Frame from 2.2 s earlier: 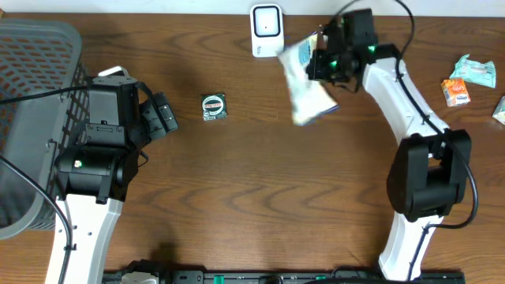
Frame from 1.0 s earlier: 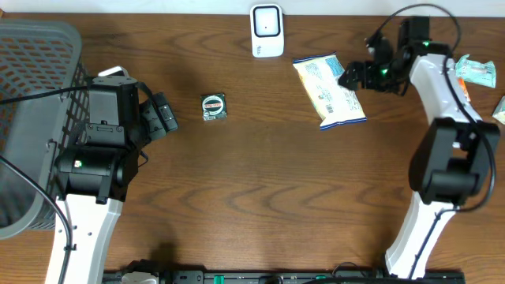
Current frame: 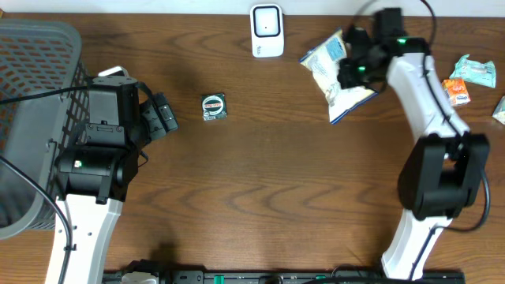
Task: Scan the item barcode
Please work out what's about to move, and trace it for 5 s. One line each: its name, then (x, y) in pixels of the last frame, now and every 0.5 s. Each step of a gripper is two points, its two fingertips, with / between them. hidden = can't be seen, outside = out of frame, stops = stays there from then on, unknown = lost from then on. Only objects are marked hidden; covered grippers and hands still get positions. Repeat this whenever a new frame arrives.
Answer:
yellow and white snack bag: (338, 76) (303, 93) (272, 109) (260, 120) (258, 121) (254, 117) (260, 60) (271, 51) (291, 82) stops
right gripper: (339, 79)/(342, 68) (298, 98)/(304, 88) (265, 122)/(271, 112) (251, 112)/(272, 86) (254, 116)/(261, 77) (254, 116)/(255, 102) (263, 63)/(264, 54) (265, 51)/(278, 40) (271, 66)/(303, 52) (285, 88)/(308, 72) (286, 85)/(295, 78)

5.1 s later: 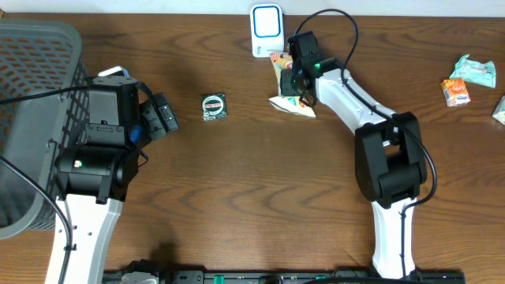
yellow and white snack bag: (292, 85) (294, 34) (281, 24) (296, 18) (338, 13) hidden hidden (445, 65) stops
small orange pack: (455, 92) (455, 92) (455, 92) (455, 92) (458, 92) (470, 95) (483, 99) stops
right gripper: (286, 84)/(294, 79) (290, 43)/(297, 38) (277, 37)/(284, 31) (293, 30)/(299, 24) (337, 21)/(346, 14) (342, 34)/(364, 16) (346, 46)/(382, 17) (251, 78)/(271, 39) (212, 110)/(227, 75) (208, 116)/(227, 87) (210, 116)/(234, 93)

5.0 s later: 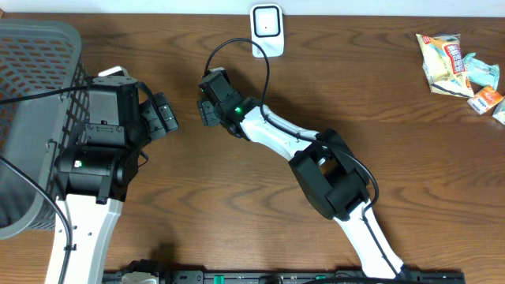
small dark box with round white label: hidden hidden hidden hidden hidden (247, 95) (274, 74) (286, 53) hidden hidden hidden
right gripper: (210, 116)/(234, 93) (226, 114)/(243, 95) (227, 112)/(245, 93) (229, 112)/(248, 93) (232, 113)/(248, 96) (239, 105)/(250, 88) (278, 81)/(267, 61) (290, 61)/(277, 38) (280, 47)/(275, 27) (268, 34)/(271, 19) (255, 22)/(267, 11)

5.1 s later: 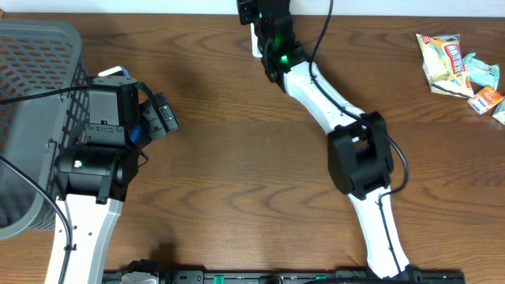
right gripper: (252, 19)/(267, 9) (262, 18)/(280, 12) (281, 13)/(300, 8) (378, 46)/(397, 41) (404, 53)/(437, 46) (393, 60)/(439, 59) (376, 120)/(423, 126) (361, 160)/(408, 166) (344, 156)/(391, 153) (350, 153)/(398, 145) (354, 155)/(403, 147)

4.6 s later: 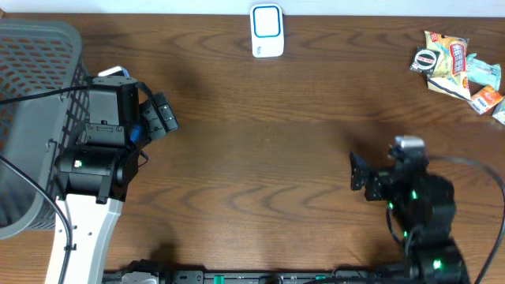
left gripper: (117, 128)/(161, 112) (117, 128)/(161, 112) (117, 128)/(161, 112) (117, 128)/(161, 112) (117, 128)/(161, 112) (117, 128)/(161, 112) (117, 128)/(161, 112) (120, 133)/(166, 119) (132, 139)/(182, 135) (143, 151)/(191, 156) (142, 157)/(188, 163)
right gripper: (352, 153)/(401, 144) (355, 156)/(403, 148) (359, 159)/(407, 154) (363, 161)/(411, 157) stops

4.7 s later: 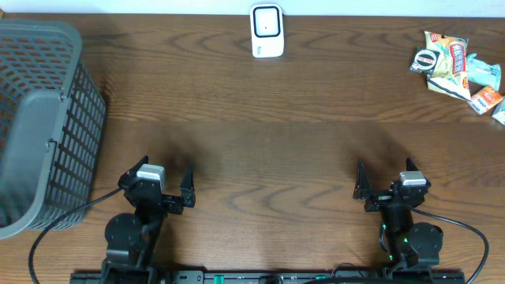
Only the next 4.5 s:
left gripper: (146, 156)/(191, 164) (140, 158)/(185, 162) (134, 159)/(180, 160) stops

